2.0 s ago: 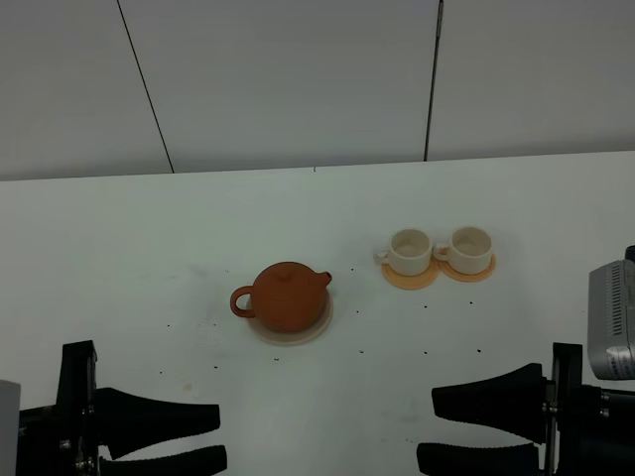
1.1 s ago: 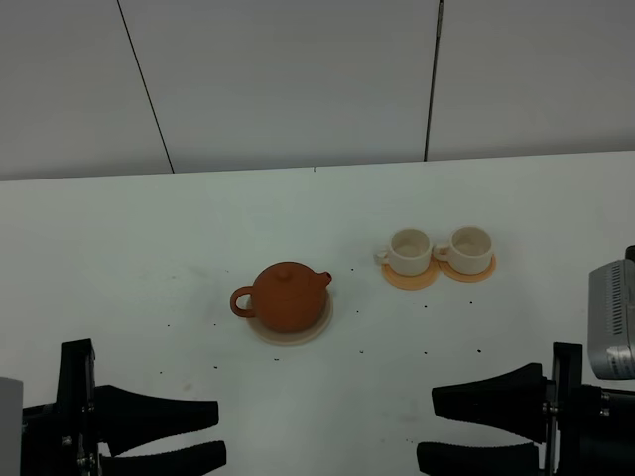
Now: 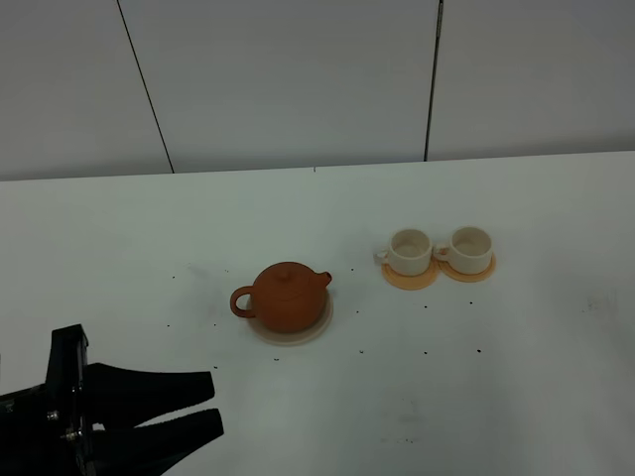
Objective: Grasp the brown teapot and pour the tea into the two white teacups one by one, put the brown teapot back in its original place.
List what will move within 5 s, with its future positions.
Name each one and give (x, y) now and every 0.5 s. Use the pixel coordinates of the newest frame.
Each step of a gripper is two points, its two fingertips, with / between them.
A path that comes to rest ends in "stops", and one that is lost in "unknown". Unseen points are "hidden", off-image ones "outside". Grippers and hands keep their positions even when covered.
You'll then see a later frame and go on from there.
left gripper: (213, 384)/(221, 421) (213, 380)/(221, 418) (209, 374)/(217, 413) (193, 374)/(205, 413) (179, 367)/(194, 397) (157, 338)/(170, 365) (134, 310)/(147, 334) (112, 279)/(122, 300) (98, 258)/(92, 278) (118, 281)/(92, 300) (167, 248)/(146, 261)

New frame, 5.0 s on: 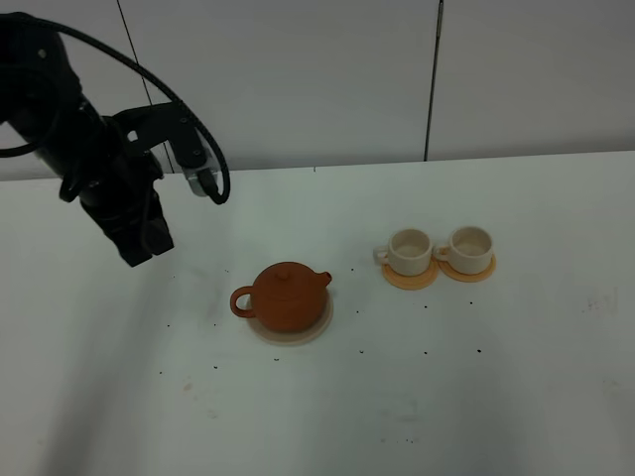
left gripper: (164, 248)/(141, 261) (209, 246)/(199, 259) (232, 266)/(223, 277) (238, 278)/(232, 289) (246, 291)/(241, 301) (248, 297)/(244, 307) (249, 300)/(245, 310) stops

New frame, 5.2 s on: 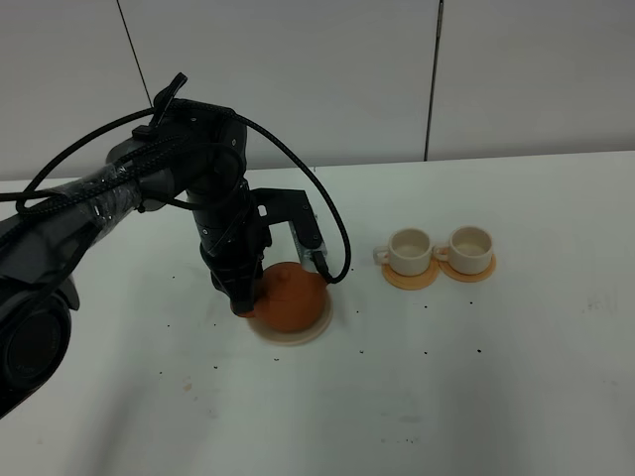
brown clay teapot: (287, 297) (287, 297) (287, 297) (287, 297) (287, 297) (287, 297) (287, 296) (289, 296) (289, 292) (289, 282) (287, 265)
left gripper: (248, 301)/(244, 312) (248, 301)/(244, 312) (248, 302)/(244, 313) (248, 304)/(244, 314) (248, 305)/(244, 316) (248, 307)/(244, 316) (248, 309)/(246, 316) (249, 310)/(247, 316) (249, 306)/(247, 312) (249, 294)/(247, 299) (246, 279)/(244, 285)

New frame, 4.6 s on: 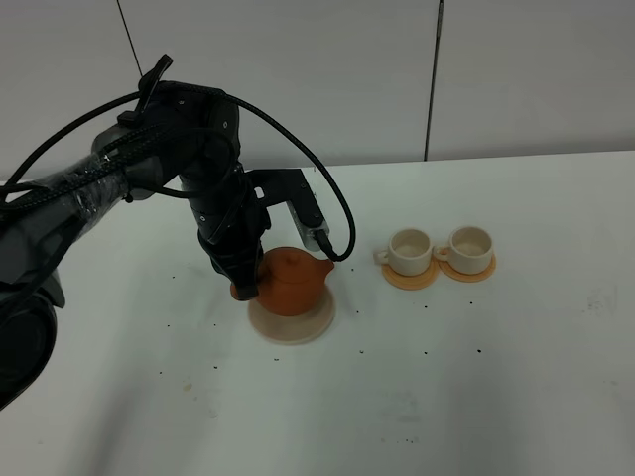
brown clay teapot: (289, 281) (286, 259) (286, 259) (296, 223) (306, 223) (334, 223) (365, 218) (382, 218) (392, 205) (407, 204) (415, 185)
left gripper: (249, 293)/(247, 298) (245, 274)/(243, 279) (244, 274)/(242, 279) (252, 245)/(249, 250) (259, 244)/(256, 249) (287, 245)/(284, 250) (319, 242)/(316, 247) (338, 240)/(334, 245) (357, 234)/(355, 239) (373, 236)/(371, 241) (376, 225)/(374, 230)

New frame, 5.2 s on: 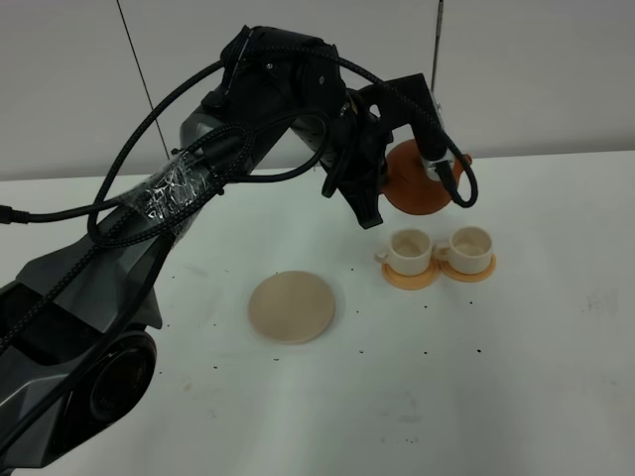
brown clay teapot: (417, 177) (408, 179) (411, 202) (414, 216) (415, 209) (415, 206) (420, 205) (421, 203) stops
left gripper: (375, 220)/(373, 225) (360, 222)/(358, 227) (367, 240)/(365, 246) (372, 253)/(370, 259) (377, 250)/(375, 256) (377, 249)/(375, 255) (383, 251)/(382, 257) stops

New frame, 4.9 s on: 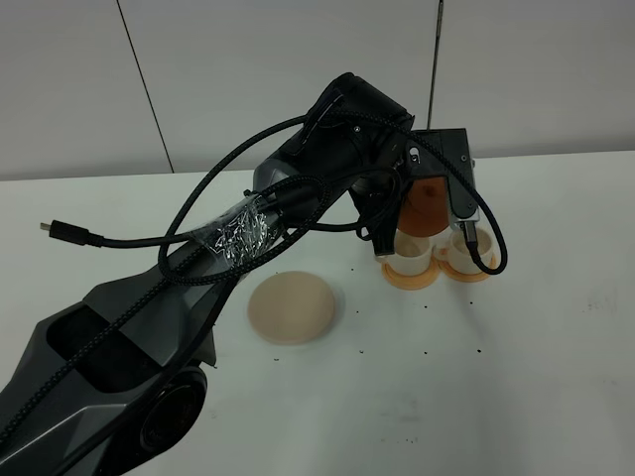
brown clay teapot: (423, 200) (427, 202) (423, 198) (420, 198) (418, 205) (418, 209) (418, 211) (416, 212) (415, 208) (418, 205) (421, 204)
left gripper: (386, 248)/(385, 254) (390, 250)/(389, 256) (385, 246)/(384, 252) (381, 245)/(380, 251) (378, 251)/(377, 257) (379, 255)/(378, 260) (379, 257)/(378, 263) (376, 258)/(375, 264) (374, 255)/(373, 261) (376, 252)/(375, 258) (378, 250)/(377, 256)

